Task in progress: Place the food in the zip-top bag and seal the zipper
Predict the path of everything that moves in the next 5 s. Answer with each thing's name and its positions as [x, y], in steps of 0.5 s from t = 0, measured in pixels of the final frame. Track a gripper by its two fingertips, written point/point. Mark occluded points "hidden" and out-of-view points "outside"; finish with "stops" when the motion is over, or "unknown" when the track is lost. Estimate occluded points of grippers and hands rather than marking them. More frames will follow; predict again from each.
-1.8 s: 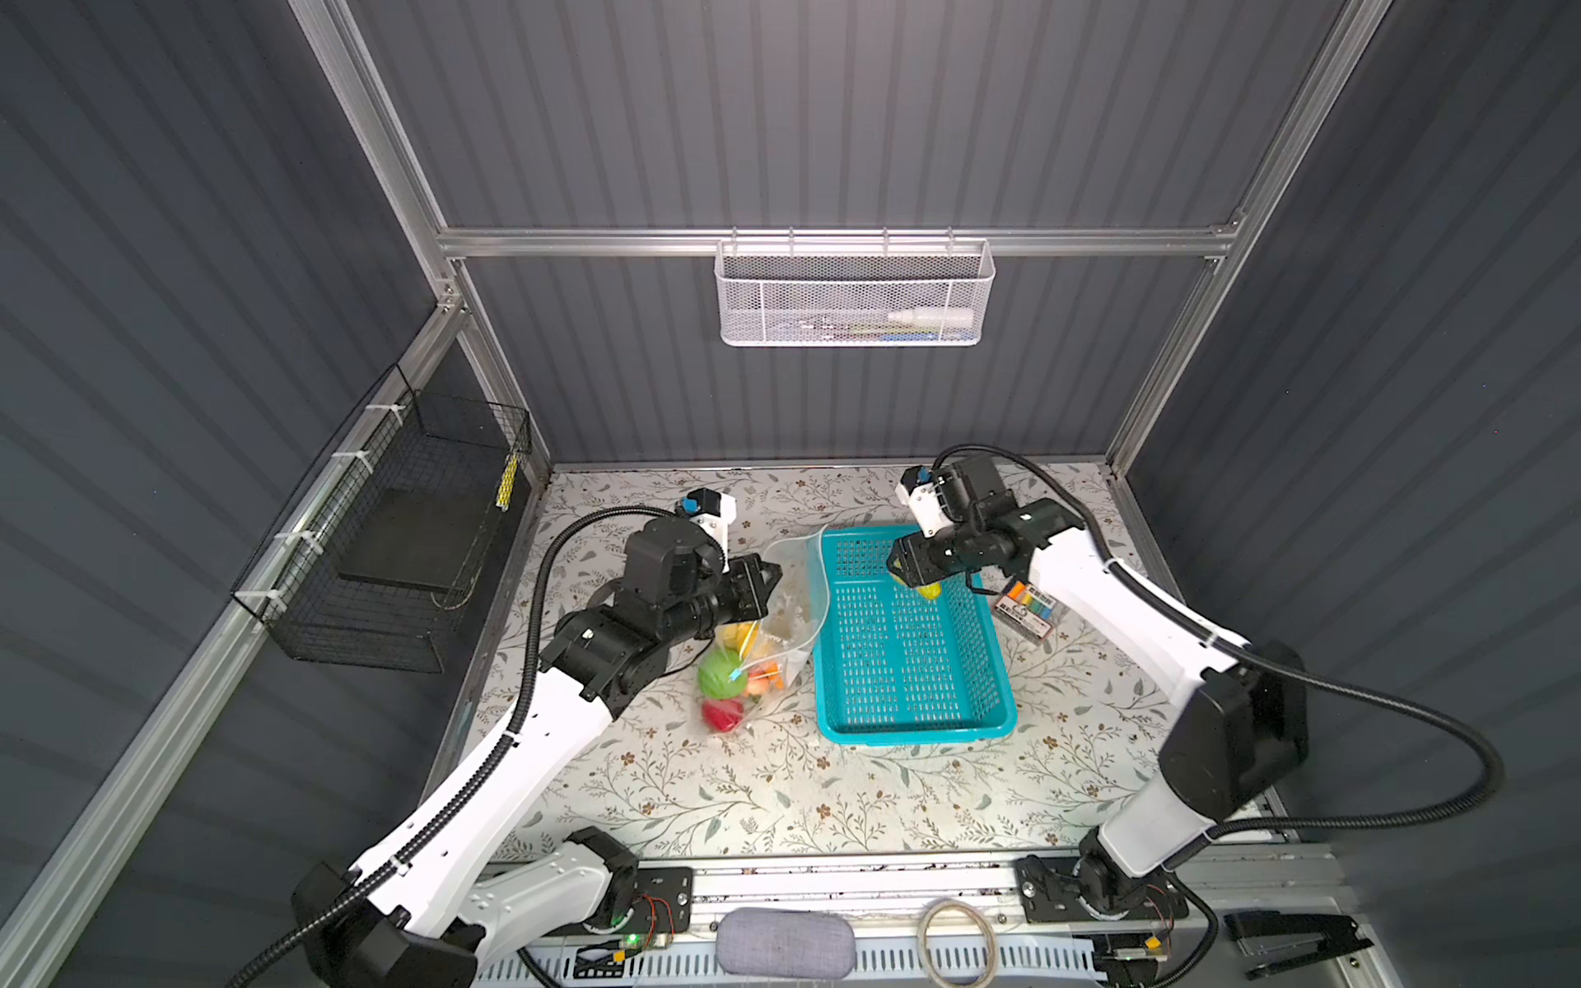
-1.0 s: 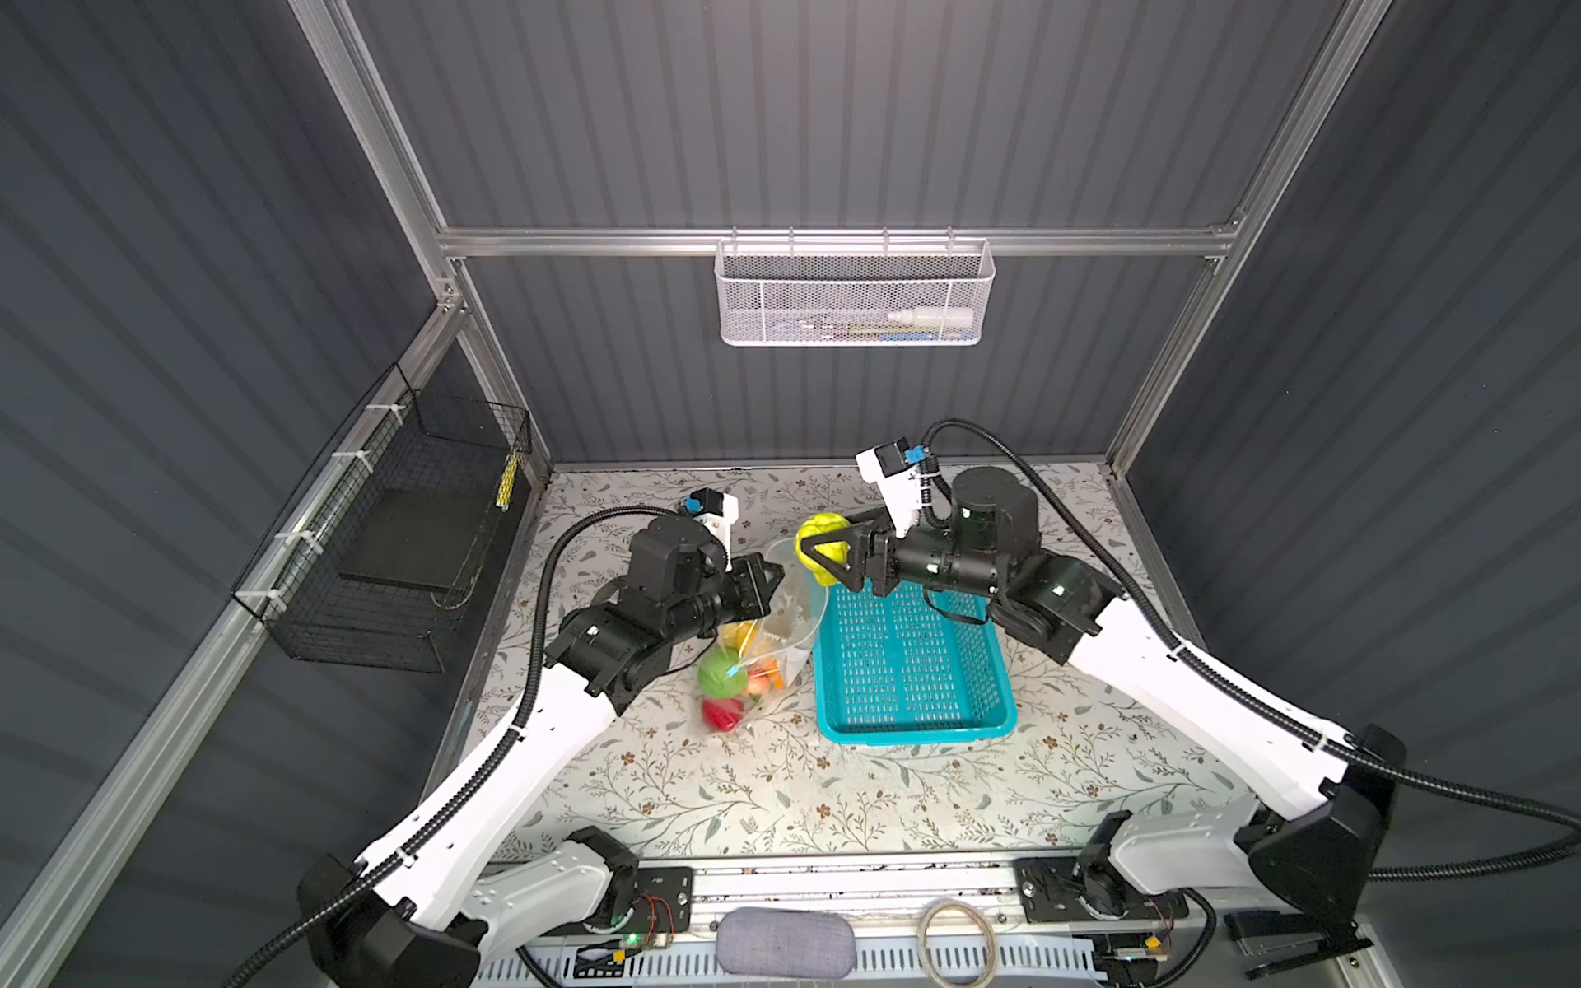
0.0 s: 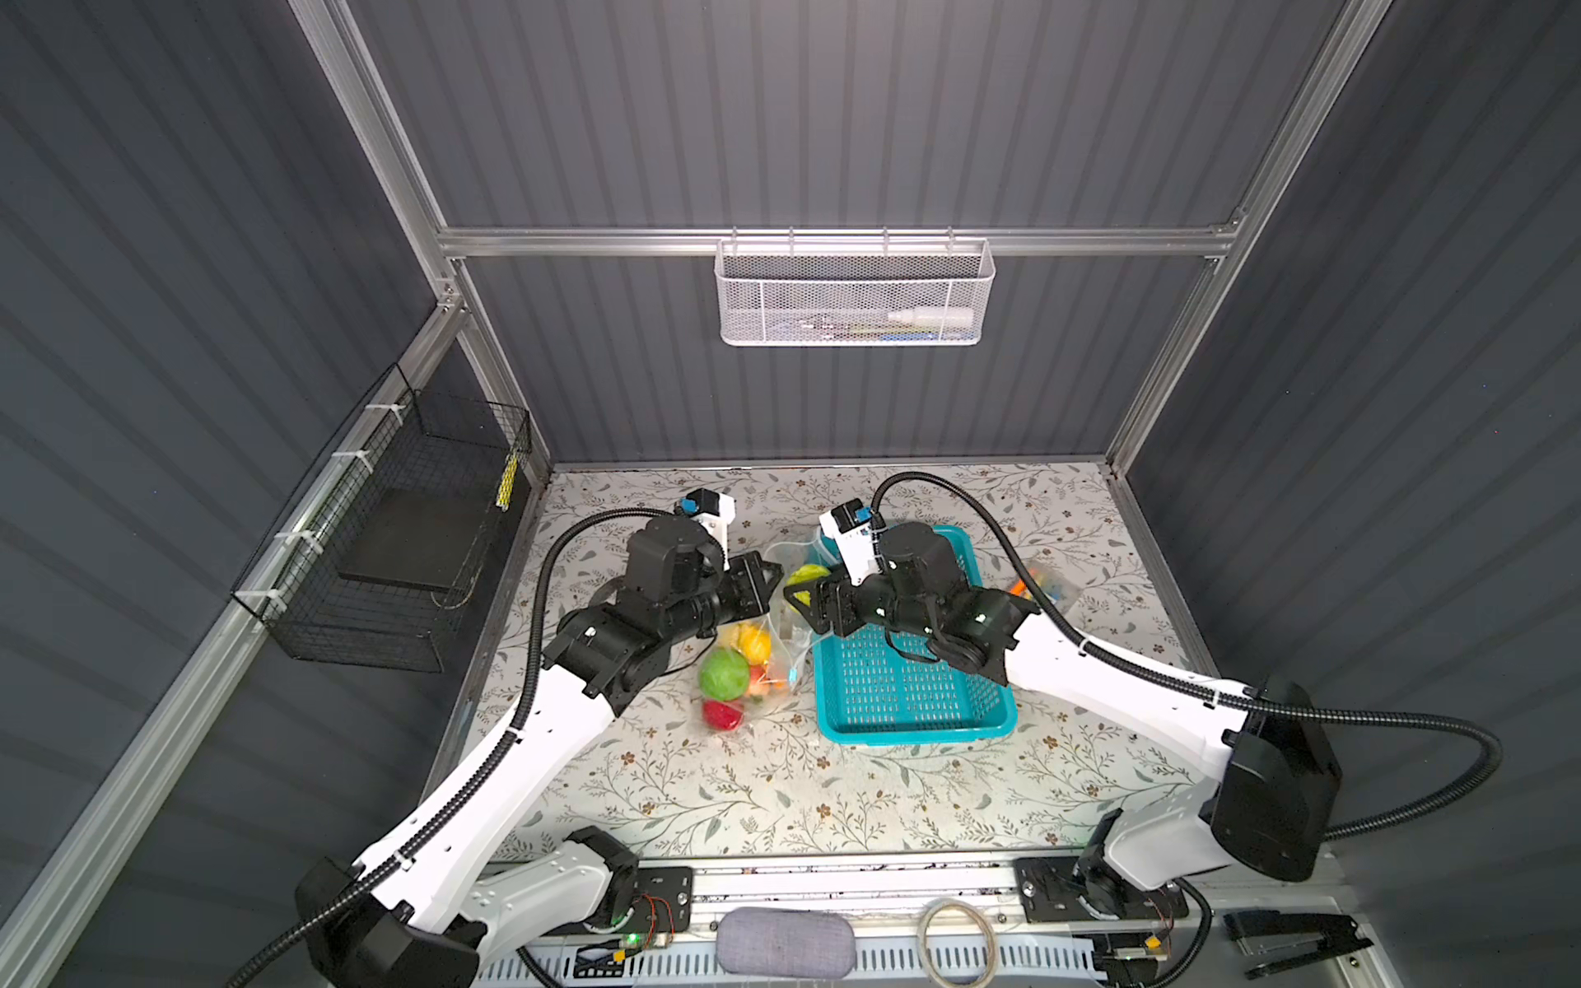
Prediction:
yellow-green pear: [805, 588] [788, 635] [771, 682] [771, 682] [771, 682] [768, 682] [773, 682] [776, 684] [769, 684] [748, 700] [770, 707]
clear zip-top bag: [763, 635] [768, 631] [773, 627] [773, 627] [773, 627] [771, 630] [771, 630] [773, 630] [767, 632] [771, 644] [792, 655]
teal plastic basket: [909, 635] [909, 635] [909, 635] [909, 621] [909, 591] [899, 551] stops
round green fruit: [721, 672] [721, 672] [721, 672] [721, 672] [721, 672] [721, 672] [724, 672] [724, 672] [722, 670] [739, 662] [764, 670]
yellow lemon: [754, 642] [754, 642] [754, 642] [754, 642] [754, 642] [756, 645] [756, 642] [756, 642] [756, 644] [776, 660] [799, 679]
oblong orange fruit: [746, 655] [746, 655] [746, 655] [746, 655] [746, 655] [746, 655] [746, 655] [746, 655] [744, 652] [777, 690] [805, 717]
right gripper: [783, 590]/[810, 613] [867, 588]/[886, 614] [951, 585]/[961, 615] [979, 634]/[986, 657] [980, 606]/[988, 624] [966, 558]/[976, 573] [929, 529]/[956, 566] [820, 662]/[847, 645] [800, 658]/[823, 665] [773, 666]/[796, 691] [790, 648]/[810, 672]

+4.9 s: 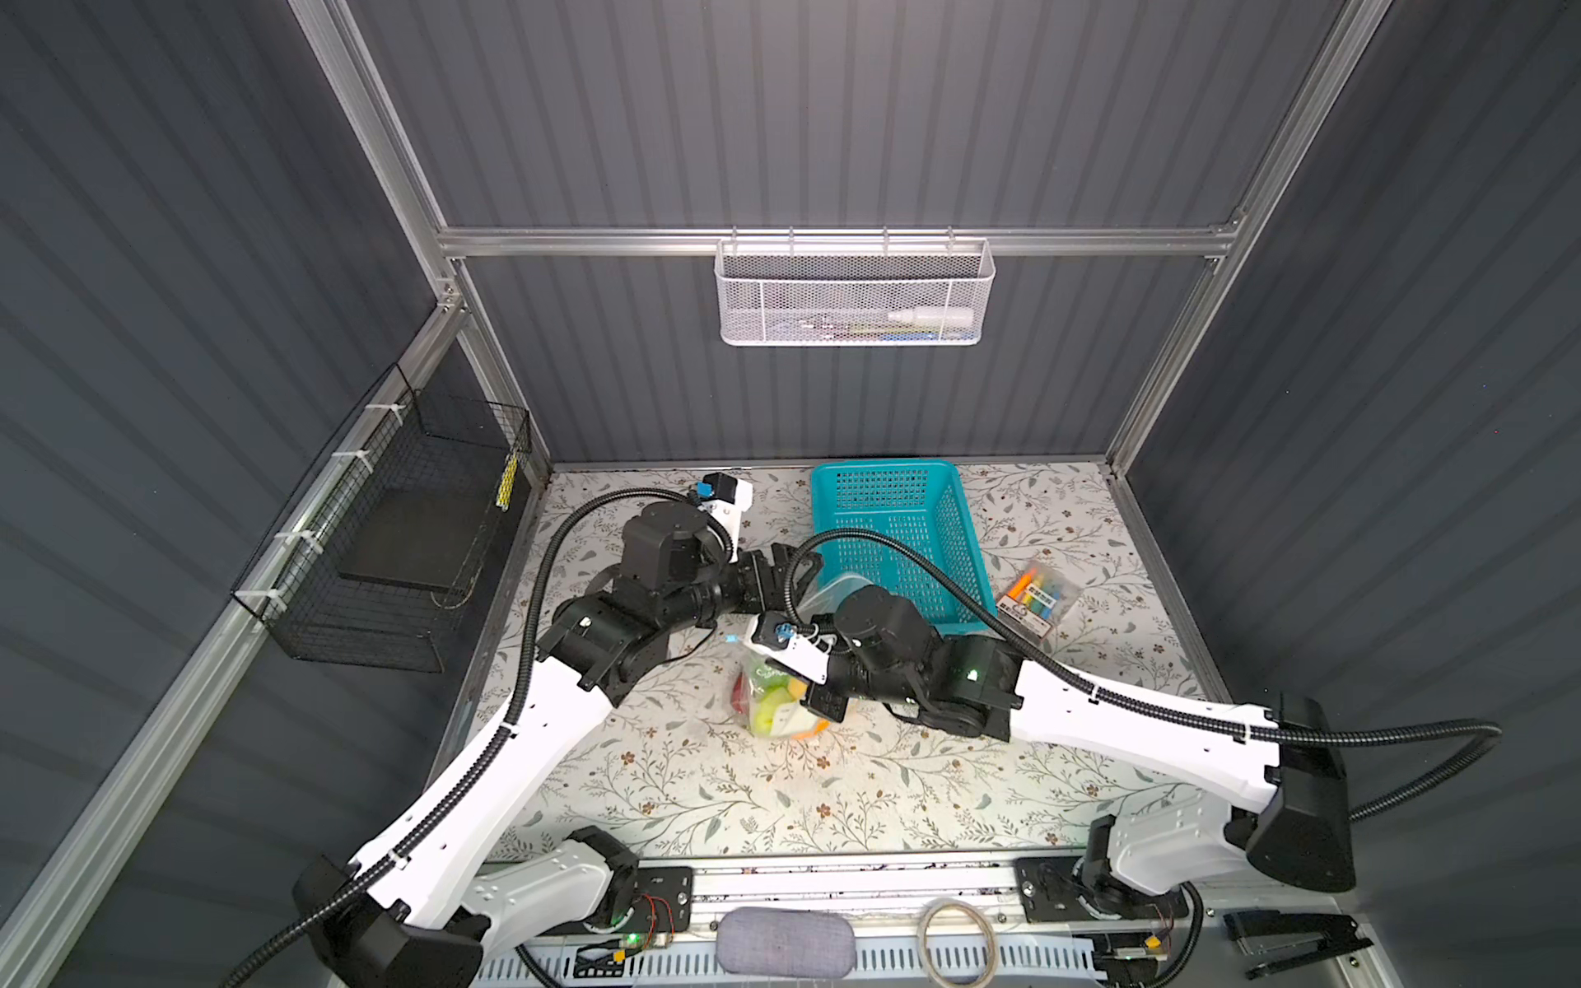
yellow-green pear: [771, 711] [769, 695] [767, 683] stops
yellow lemon: [795, 684] [809, 666] [819, 654] stops
left gripper: [813, 558]/[808, 583] [789, 569]/[775, 602] [782, 581]/[763, 617] [797, 591]/[780, 618] [796, 585]/[779, 612] [798, 583]/[782, 608] [799, 583]/[786, 602] [796, 582]/[790, 593] [799, 578]/[794, 585] stops
right gripper: [783, 659]/[805, 687] [808, 616]/[822, 633] [823, 586]/[830, 596] [818, 584]/[825, 594] [818, 587]/[825, 597] [818, 588]/[825, 598] [818, 588]/[825, 598] [821, 585]/[823, 599] [828, 566]/[821, 594] [815, 541]/[810, 583] [798, 565]/[802, 596]

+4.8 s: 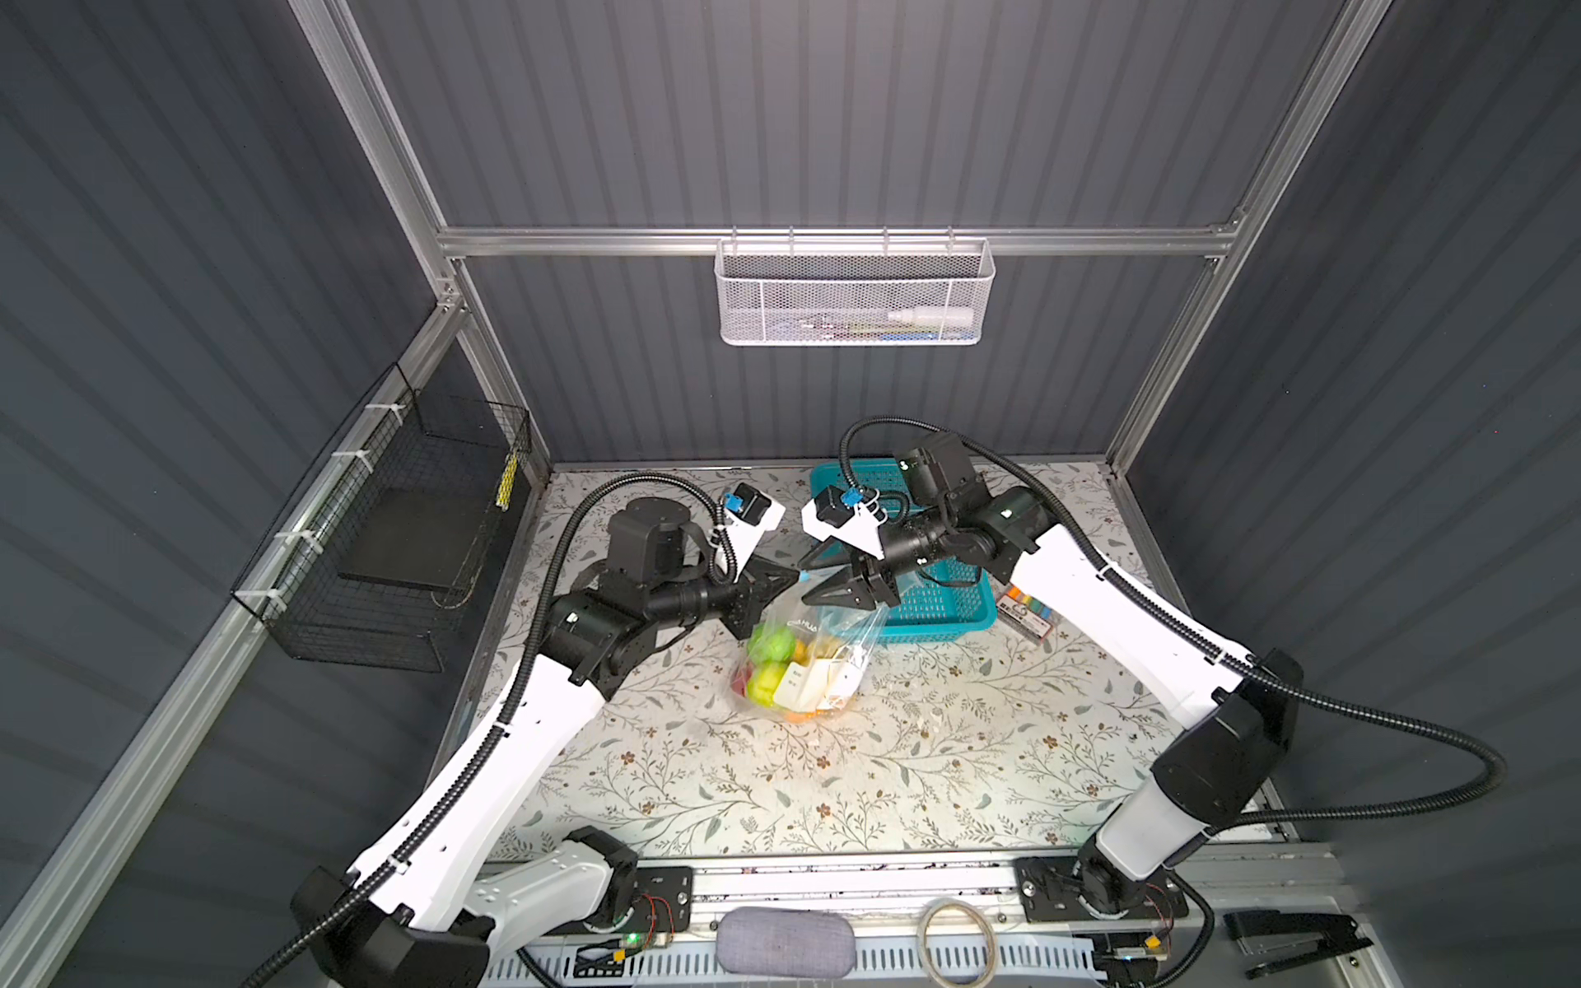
yellow-green pear: [768, 679] [768, 682] [768, 685] [772, 690] [776, 691] [774, 687] [773, 684] [769, 677] [755, 660] [746, 646] [748, 638]
round green fruit: [771, 645] [772, 647] [773, 649] [776, 651] [776, 649] [776, 647] [776, 647] [776, 641] [772, 627] [771, 617] [773, 612]
left gripper: [800, 573]/[795, 580] [798, 573]/[793, 580] [796, 573]/[791, 580] [783, 562]/[773, 582] [795, 557]/[779, 585] [814, 565]/[802, 583] [820, 569]/[814, 580] [811, 561]/[806, 570] [779, 540]/[776, 550] [755, 530]/[752, 540] [751, 527]/[748, 537]
right gripper: [798, 563]/[803, 598] [798, 567]/[802, 592] [798, 571]/[801, 585] [814, 578]/[816, 588] [828, 581]/[831, 591] [824, 577]/[827, 586] [820, 573]/[825, 583] [822, 570]/[826, 580] [831, 570]/[833, 580] [851, 587]/[854, 596] [877, 609]/[880, 617]

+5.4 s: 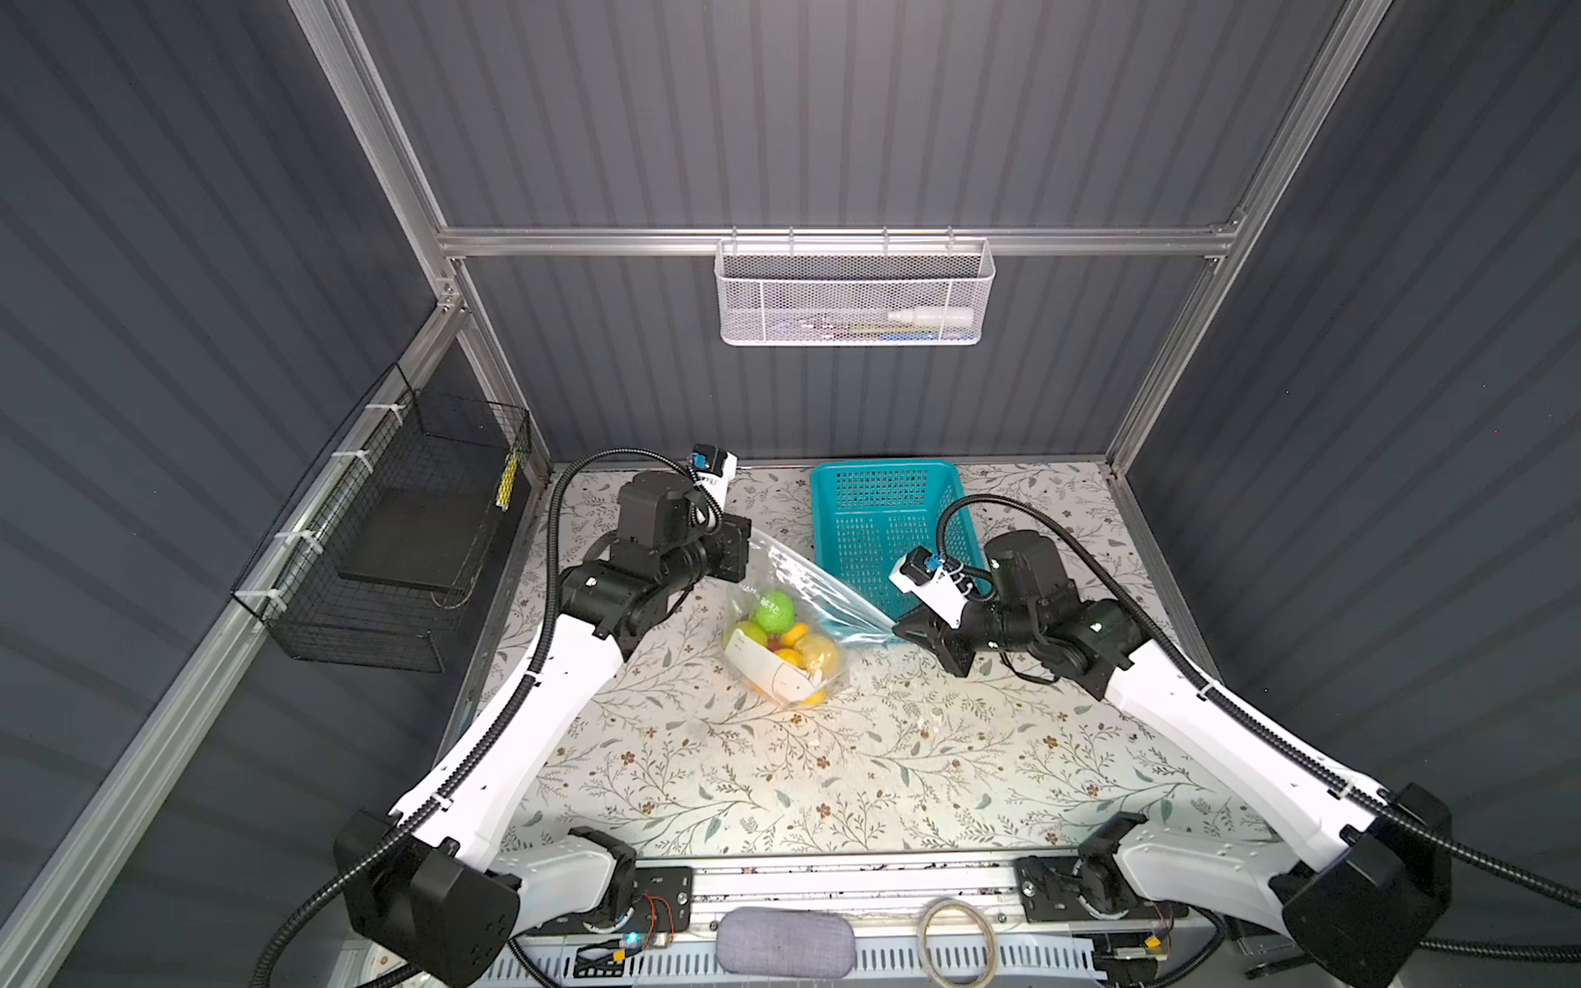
right gripper: [894, 625]/[897, 632] [902, 622]/[904, 630] [919, 632]/[914, 647] [929, 600]/[909, 627] [908, 601]/[894, 625] [897, 613]/[897, 620] [899, 610]/[899, 620] stops

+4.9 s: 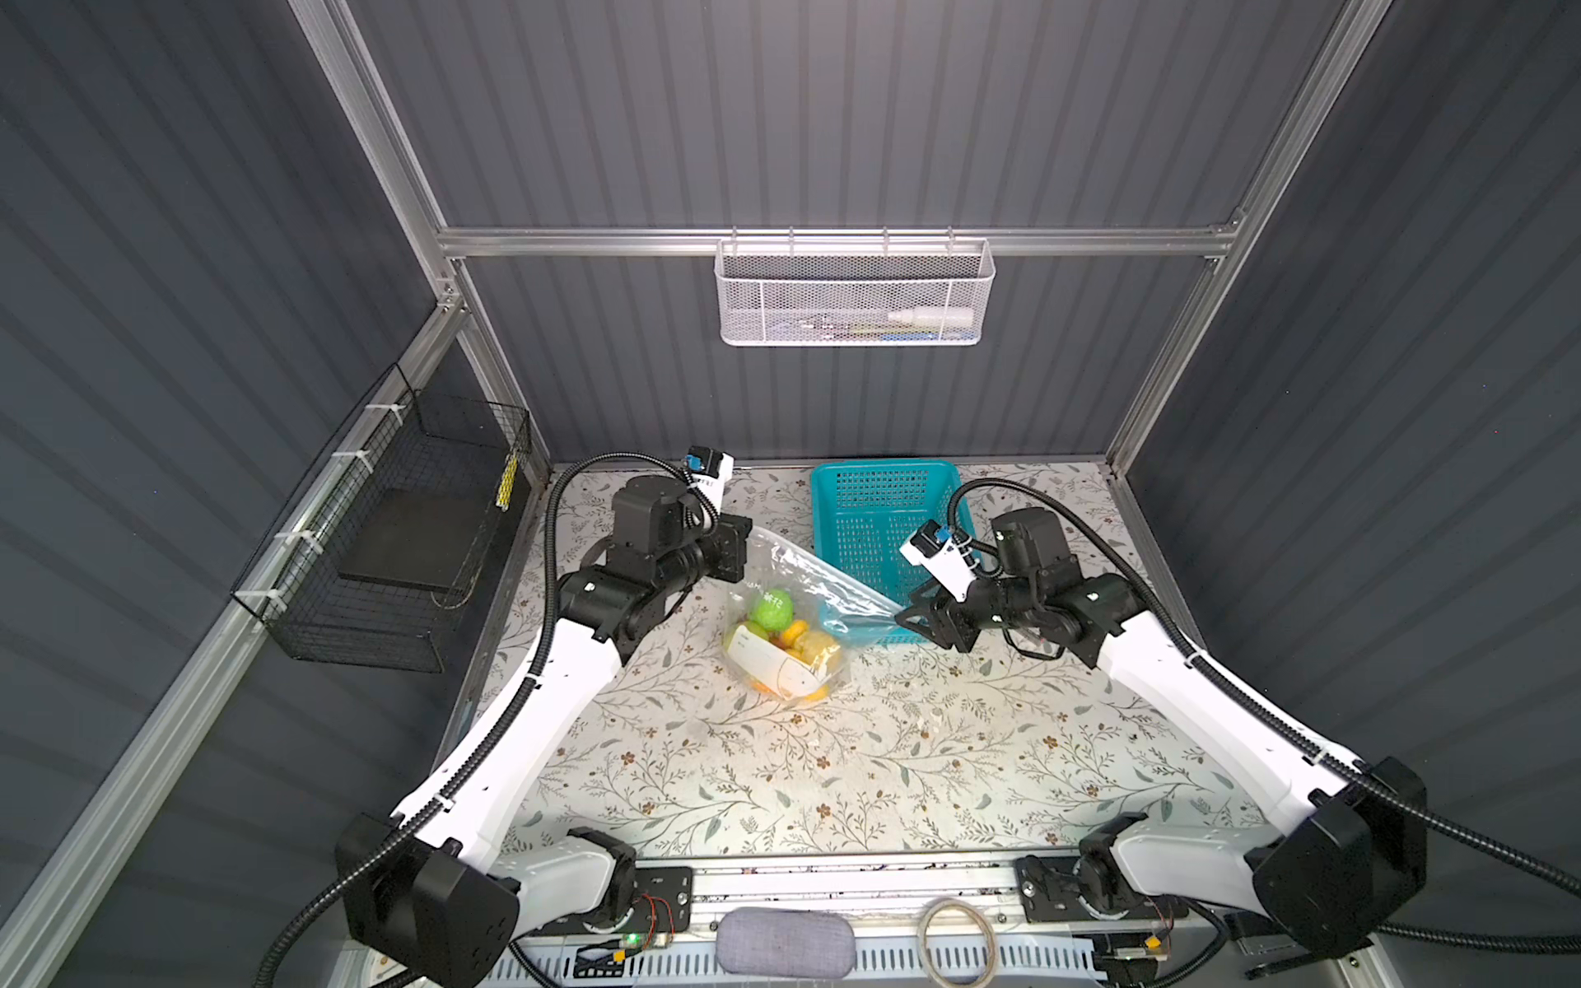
yellow-green pear: [751, 632] [748, 635] [748, 637] [748, 635] [693, 639] [679, 675] [691, 657] [700, 626] [701, 620] stops
clear zip-top bag: [800, 615] [800, 613] [798, 617] [792, 617] [747, 616] [734, 633] [728, 602] [732, 585] stops
round green fruit: [771, 610] [771, 610] [771, 613] [769, 613] [721, 607] [705, 637] [708, 637] [711, 617] [709, 613] stops
yellow lemon: [815, 650] [813, 647] [813, 650] [815, 648] [770, 639] [760, 671] [757, 646] [756, 612] [754, 598] stops
oblong orange fruit: [788, 684] [786, 684] [786, 684] [783, 682] [740, 680] [735, 709] [748, 679] [751, 652] stops
left gripper: [751, 521]/[748, 531] [754, 521]/[751, 531] [754, 526]/[751, 536] [745, 526]/[743, 536] [704, 528]/[700, 542] [692, 542]/[693, 553] [686, 532]/[704, 577] [678, 540]/[701, 593] [684, 553]/[701, 600] [628, 560]/[650, 600] [628, 590]/[646, 629]
right gripper: [904, 600]/[894, 620] [899, 603]/[899, 613] [902, 610]/[902, 620] [885, 606]/[885, 616] [850, 611]/[850, 621] [819, 595]/[819, 605] [797, 521]/[801, 531] [799, 502]/[812, 528] [867, 479]/[884, 513] [1022, 548]/[1022, 584] [1040, 599]/[1038, 631]

